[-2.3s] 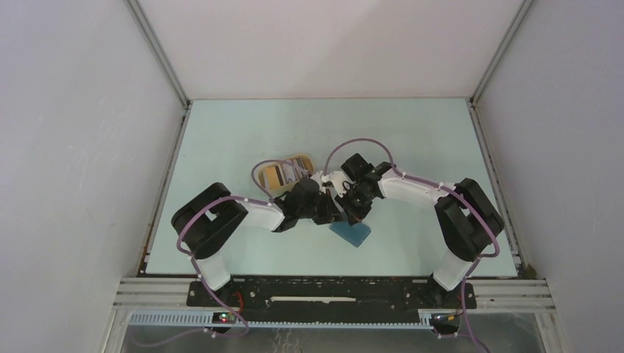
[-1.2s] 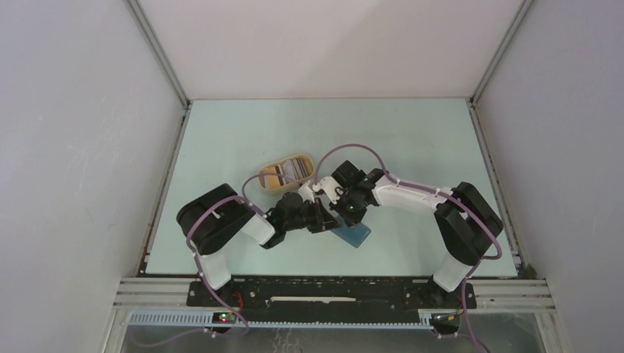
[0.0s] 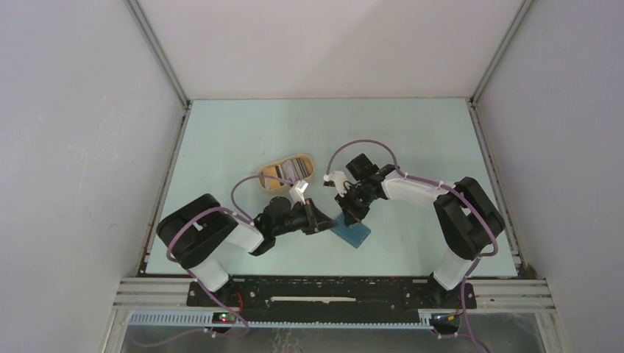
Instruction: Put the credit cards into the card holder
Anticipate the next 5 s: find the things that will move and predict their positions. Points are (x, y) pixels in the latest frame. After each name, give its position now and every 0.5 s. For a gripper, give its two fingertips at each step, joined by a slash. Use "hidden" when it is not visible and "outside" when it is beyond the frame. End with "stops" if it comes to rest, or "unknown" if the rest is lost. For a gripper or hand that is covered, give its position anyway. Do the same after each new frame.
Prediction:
robot's left gripper: (337, 223)/(337, 223) (341, 222)/(341, 222) (341, 221)/(341, 221) (342, 223)/(342, 223) (351, 217)/(351, 217) (349, 223)/(349, 223) stops
robot's right gripper: (348, 225)/(348, 225) (351, 228)/(351, 228) (349, 233)/(352, 229) (357, 226)/(359, 216) (360, 233)/(358, 224) (360, 231)/(359, 224) (359, 228)/(359, 226) (359, 228)/(358, 226) (359, 227)/(359, 227) (357, 232)/(357, 232) (358, 233)/(358, 233)

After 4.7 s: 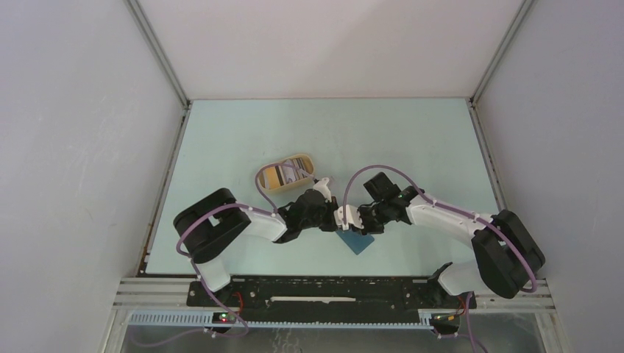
robot's left gripper: (350, 223)/(350, 223) (351, 223)/(351, 223) (351, 223)/(351, 223) (359, 224)/(359, 224) (359, 228)/(359, 228) (359, 229)/(359, 229) (359, 229)/(359, 229) (359, 229)/(359, 229) (343, 217)/(350, 218) (297, 189)/(317, 194) (260, 174)/(286, 179)
robot's right gripper: (357, 233)/(357, 233) (358, 234)/(358, 234) (359, 236)/(359, 236) (358, 236)/(358, 236) (358, 236)/(358, 236) (358, 236)/(358, 236) (358, 235)/(358, 235) (359, 237)/(358, 235) (366, 238)/(363, 223) (382, 213)/(387, 188) (414, 163)/(433, 150)

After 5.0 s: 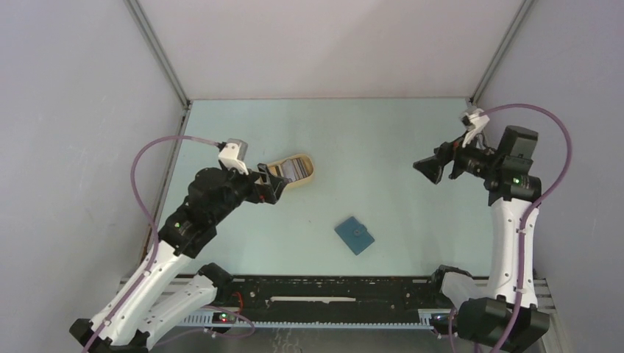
robot's left gripper: (261, 174)/(286, 179) (251, 175)/(277, 181) (228, 170)/(255, 169) (225, 170)/(252, 169) (226, 172)/(253, 171) (227, 173)/(253, 172) (228, 173)/(254, 172) (229, 174)/(255, 173) stops
robot's right gripper: (414, 163)/(432, 151) (419, 152)/(437, 144) stops

